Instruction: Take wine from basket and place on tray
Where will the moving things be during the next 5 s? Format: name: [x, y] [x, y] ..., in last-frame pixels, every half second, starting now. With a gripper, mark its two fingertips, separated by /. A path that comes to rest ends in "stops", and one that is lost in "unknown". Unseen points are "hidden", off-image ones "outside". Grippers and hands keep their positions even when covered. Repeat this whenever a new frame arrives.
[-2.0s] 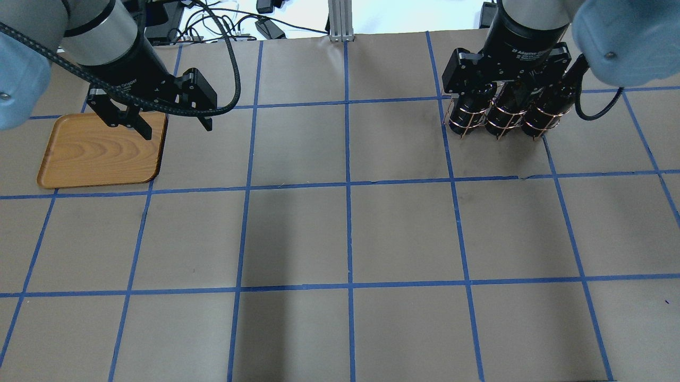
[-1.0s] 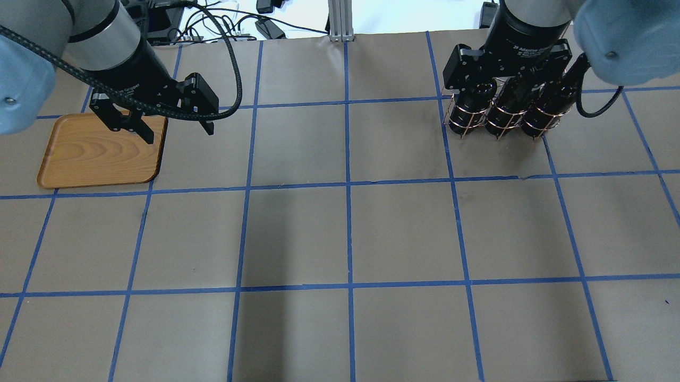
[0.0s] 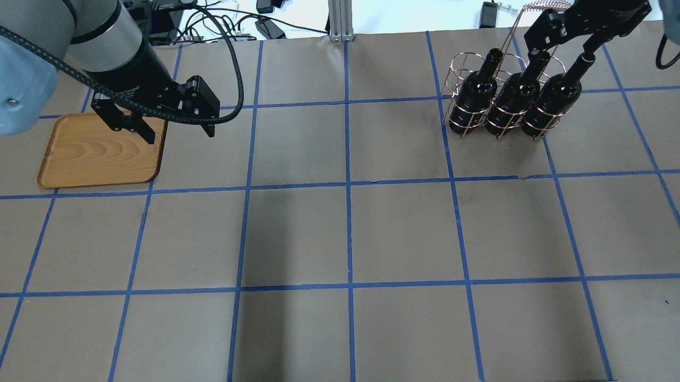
dark wine bottle: [515, 98] [515, 98] [515, 98] [515, 98] [517, 96] [524, 91] [541, 88] [557, 86] [471, 111] [380, 148] [355, 188]
robot's right gripper: [533, 58]/[586, 51] [524, 58]/[568, 52] [520, 63]/[558, 57] [522, 64]/[554, 60] [529, 66]/[545, 63] [543, 54]/[559, 51] [572, 24]/[591, 19] [582, 32]/[603, 27] [484, 61]/[505, 60] [381, 108]/[401, 109] [325, 168]/[344, 169]

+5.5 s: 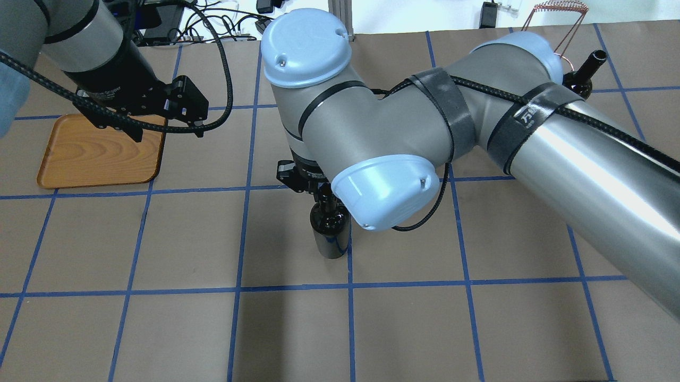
robot's left gripper: [142, 136]/[199, 132] [144, 139]/[200, 134] [144, 140]/[201, 135] [144, 140]/[201, 135] [145, 141]/[202, 136] [173, 152]/[229, 144] [257, 189]/[315, 181] [297, 215]/[350, 207] [299, 224]/[350, 217] [303, 226]/[348, 218] [307, 222]/[350, 215]
robot's right gripper: [320, 195]/[338, 195] [315, 205]/[333, 205] [316, 210]/[334, 210] [300, 199]/[345, 201] [322, 147]/[377, 149] [433, 81]/[490, 83] [490, 85]/[549, 84] [486, 94]/[542, 87] [473, 99]/[528, 95] [471, 103]/[526, 99] [471, 105]/[525, 101]

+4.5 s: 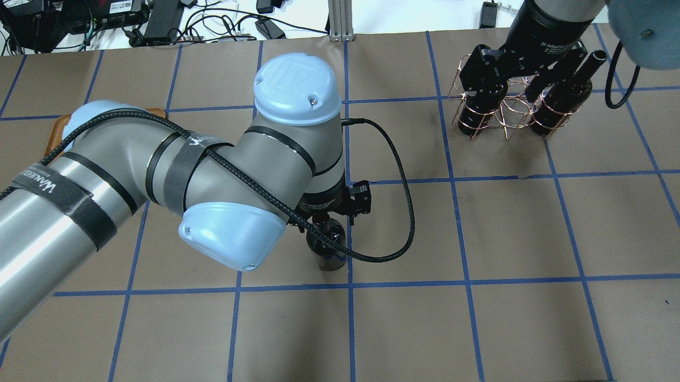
dark wine bottle: [326, 240] [326, 240] [326, 239] [307, 218] [288, 198] [192, 161] [111, 146] [90, 126] [93, 129] stops
robot's left gripper: [303, 225]/[348, 218] [307, 222]/[350, 215] [311, 223]/[345, 218] [319, 221]/[336, 218] [285, 185]/[304, 182] [157, 130]/[177, 127] [41, 116]/[59, 114] [39, 95]/[55, 93] [46, 100]/[61, 99] [48, 106]/[62, 104] [30, 101]/[62, 96]

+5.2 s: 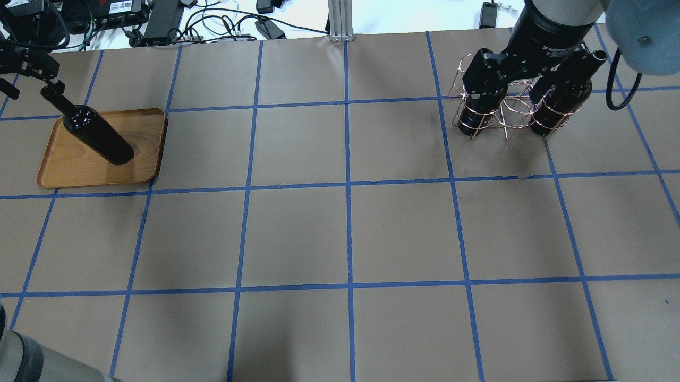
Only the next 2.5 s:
robot's left gripper: [15, 94]/[58, 88] [74, 75]/[124, 66] [155, 113]/[209, 102] [159, 127]/[216, 115] stops
robot's right gripper: [475, 105]/[530, 100] [476, 104]/[531, 98] [477, 105]/[532, 100] [487, 111]/[543, 104] [491, 120]/[547, 113] [488, 114]/[543, 107]

